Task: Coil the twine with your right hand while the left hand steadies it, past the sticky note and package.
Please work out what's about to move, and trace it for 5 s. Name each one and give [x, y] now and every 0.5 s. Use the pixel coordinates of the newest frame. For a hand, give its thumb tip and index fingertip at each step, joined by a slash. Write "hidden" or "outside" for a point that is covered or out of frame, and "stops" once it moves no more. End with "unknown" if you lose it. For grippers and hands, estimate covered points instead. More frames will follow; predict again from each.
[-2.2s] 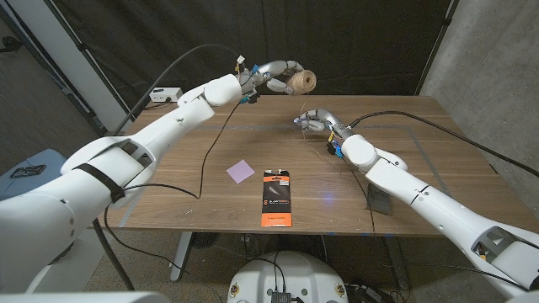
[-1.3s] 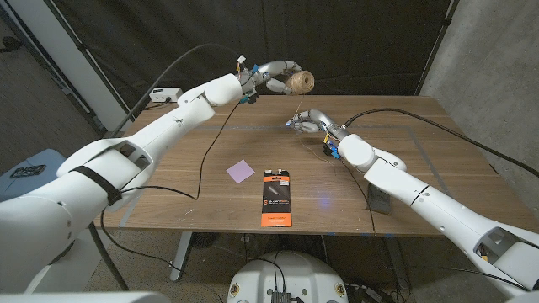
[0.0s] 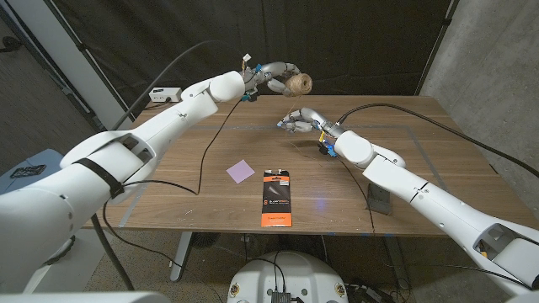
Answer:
right robot hand: [285, 125]/[278, 125] [284, 124]/[277, 122] [283, 122]/[277, 120] [283, 121]/[276, 119] [282, 120]/[275, 118] [283, 118]/[276, 116] [285, 115]/[277, 113] [286, 112]/[278, 109] [287, 109]/[279, 106] [287, 107]/[279, 104] [285, 104]/[278, 101]

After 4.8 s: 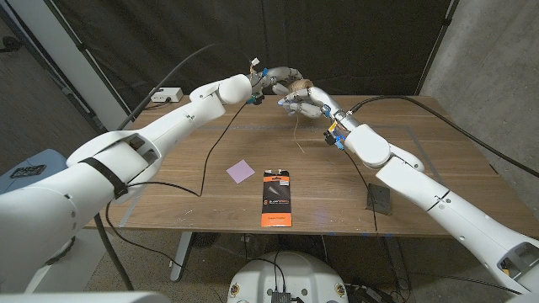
brown twine spool: [301, 89] [301, 91] [301, 92] [302, 94] [302, 98] [303, 99] [305, 101] stops
left robot hand: [291, 98]/[301, 80] [292, 99]/[301, 81] [292, 100]/[301, 83] [292, 102]/[302, 85] [293, 105]/[302, 88] [294, 107]/[304, 89] [295, 108]/[306, 91] stops
right robot hand: [286, 106]/[279, 103] [283, 102]/[276, 98] [281, 97]/[273, 94] [278, 93]/[271, 89] [277, 89]/[269, 85] [277, 85]/[269, 81] [279, 81]/[271, 77] [281, 77]/[275, 72] [283, 73]/[276, 69] [284, 69]/[276, 65] [285, 66]/[278, 61]

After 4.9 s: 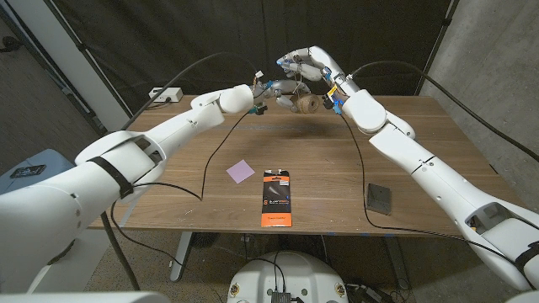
right robot hand: [285, 66]/[277, 61] [287, 62]/[280, 59] [291, 60]/[284, 57] [294, 58]/[288, 55] [298, 56]/[292, 53] [306, 57]/[300, 54] [313, 57]/[307, 54] [320, 59]/[314, 56] [326, 64]/[320, 61] [330, 71]/[324, 68] [333, 78]/[327, 75]

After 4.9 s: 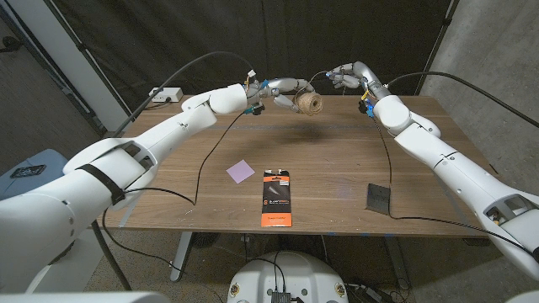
brown twine spool: [309, 103] [310, 103] [310, 102] [310, 101] [311, 101] [311, 100] [312, 99] [311, 98] [309, 96] [307, 95] [306, 92]
left robot hand: [298, 109]/[313, 91] [299, 109]/[314, 91] [299, 109]/[314, 90] [299, 109]/[314, 90] [299, 108]/[315, 89] [300, 107]/[316, 88] [300, 106]/[316, 87] [299, 105]/[315, 87] [298, 104]/[313, 85] [296, 103]/[310, 83] [295, 101]/[307, 81]
right robot hand: [333, 77]/[327, 74] [335, 82]/[329, 80] [337, 89]/[331, 86] [338, 93]/[332, 90] [339, 95]/[333, 94] [338, 100]/[332, 98] [337, 104]/[331, 102] [336, 107]/[330, 104] [332, 109]/[326, 106] [329, 111]/[322, 107] [325, 113]/[318, 109]

